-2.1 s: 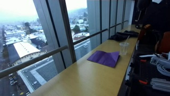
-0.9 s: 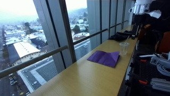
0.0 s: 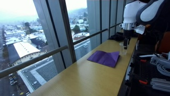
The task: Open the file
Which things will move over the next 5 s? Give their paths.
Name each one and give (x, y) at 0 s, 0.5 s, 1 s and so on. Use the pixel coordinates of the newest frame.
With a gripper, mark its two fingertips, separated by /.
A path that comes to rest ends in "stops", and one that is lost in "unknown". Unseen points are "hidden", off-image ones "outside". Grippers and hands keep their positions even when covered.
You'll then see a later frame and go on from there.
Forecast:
clear plastic cup with straw: (124, 49) (124, 49) (124, 49) (124, 49) (126, 49) (130, 49) stops
gripper: (128, 44)/(126, 49) (123, 43)/(121, 47) (119, 43)/(117, 47) (118, 44)/(115, 48) (118, 46)/(116, 51) (119, 48)/(117, 53) (119, 49)/(116, 53) (119, 49)/(116, 53) (119, 50)/(116, 53) (118, 52)/(116, 53) (114, 50)/(114, 50)

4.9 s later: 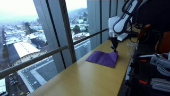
purple folder: (103, 59) (101, 58) (100, 55) (103, 49) (105, 54) (108, 64) (109, 65) (110, 57) (111, 52) (111, 51) (110, 52)
gripper: (115, 51)/(115, 51) (112, 48)/(112, 48) (109, 43)/(109, 43) (111, 35)/(111, 35) (114, 41)/(114, 41) (121, 53)/(121, 53) (121, 51)/(121, 51) (120, 38)/(120, 38) (120, 34)/(120, 34) (125, 44)/(125, 44) (126, 50)/(126, 50)

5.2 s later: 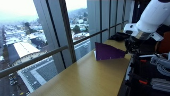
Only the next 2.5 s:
purple folder: (109, 53) (108, 55) (107, 57) (107, 65) (107, 67) (107, 67)
gripper: (126, 53)/(126, 53) (128, 59)/(128, 59) (122, 57)/(122, 58) (119, 50)/(121, 56) (121, 36)/(121, 41) (126, 18)/(125, 20)

